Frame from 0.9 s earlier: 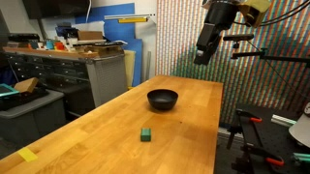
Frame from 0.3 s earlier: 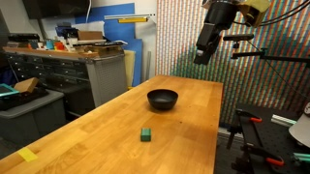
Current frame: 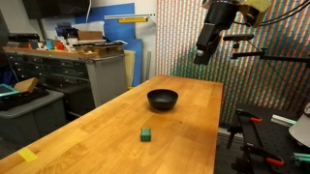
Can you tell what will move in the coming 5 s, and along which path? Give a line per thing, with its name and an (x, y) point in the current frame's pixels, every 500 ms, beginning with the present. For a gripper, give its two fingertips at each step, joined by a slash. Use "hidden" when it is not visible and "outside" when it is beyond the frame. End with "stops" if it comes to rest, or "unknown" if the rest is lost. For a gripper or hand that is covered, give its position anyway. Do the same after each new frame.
green cube block: (146, 135) (146, 135) (146, 135) (146, 135) (146, 135) (146, 135) (146, 135) (146, 135) (146, 135) (147, 134) (144, 128)
gripper: (204, 64)/(197, 64) (203, 66)/(196, 66) (188, 72)/(175, 71) (176, 86)/(157, 87) (164, 100)/(143, 102) (155, 113)/(132, 115) (157, 122)/(135, 125) (159, 128)/(136, 131) (159, 133)/(139, 136) (153, 136)/(142, 138) (150, 131)/(140, 133)

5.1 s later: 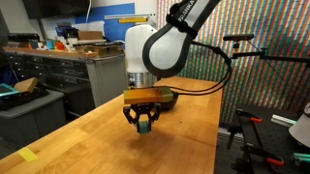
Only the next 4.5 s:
green cube block: (144, 127) (149, 112) (153, 98) (157, 89) (160, 92) (162, 94) (162, 98) (159, 102) stops
gripper: (149, 130)/(139, 131) (149, 111)/(140, 112) (156, 95)/(147, 95) (162, 89)/(154, 89) (165, 93)/(158, 92) (167, 98)/(159, 98) (167, 98)/(157, 98) (168, 96)/(153, 95) (167, 91)/(150, 91) (169, 82)/(153, 85)

